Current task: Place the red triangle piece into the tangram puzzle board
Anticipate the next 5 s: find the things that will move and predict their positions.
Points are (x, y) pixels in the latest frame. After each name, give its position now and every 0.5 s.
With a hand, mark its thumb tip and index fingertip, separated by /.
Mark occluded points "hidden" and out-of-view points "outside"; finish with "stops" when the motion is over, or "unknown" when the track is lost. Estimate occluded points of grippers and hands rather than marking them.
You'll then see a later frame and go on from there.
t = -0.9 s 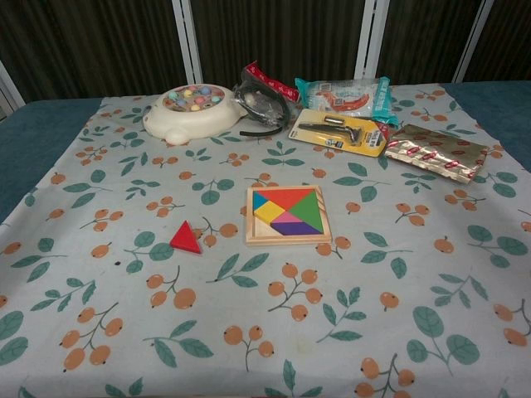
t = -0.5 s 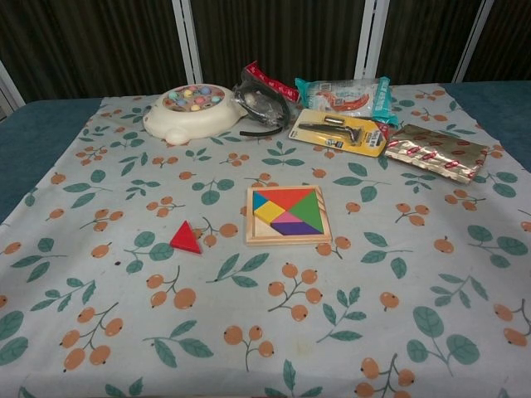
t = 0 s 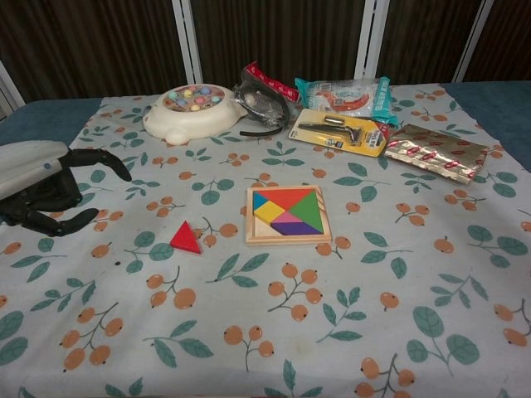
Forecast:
red triangle piece: (185, 239) (185, 239) (185, 239) (185, 239) (185, 239) (184, 235) (201, 215) (234, 211) (258, 218) (268, 220) (271, 223)
five-fingered robot hand: (97, 211)/(129, 179) (158, 234)/(187, 203) (168, 249)/(195, 219) (178, 255)/(201, 230) (179, 251)/(197, 235) (181, 247)/(194, 230) (198, 227)/(209, 209) (233, 223)/(242, 204) (257, 229)/(263, 210) (269, 232)/(273, 213) (272, 233)/(278, 211)

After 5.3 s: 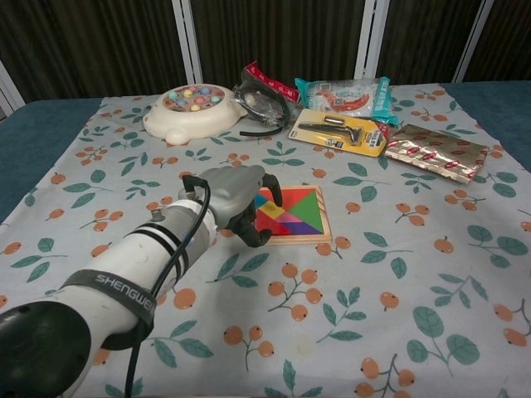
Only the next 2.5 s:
five-fingered robot hand: (270, 232)/(280, 206) (268, 236)/(275, 217) (270, 235)/(276, 216) (273, 238)/(279, 219) (267, 237)/(274, 220) (265, 233)/(272, 216)

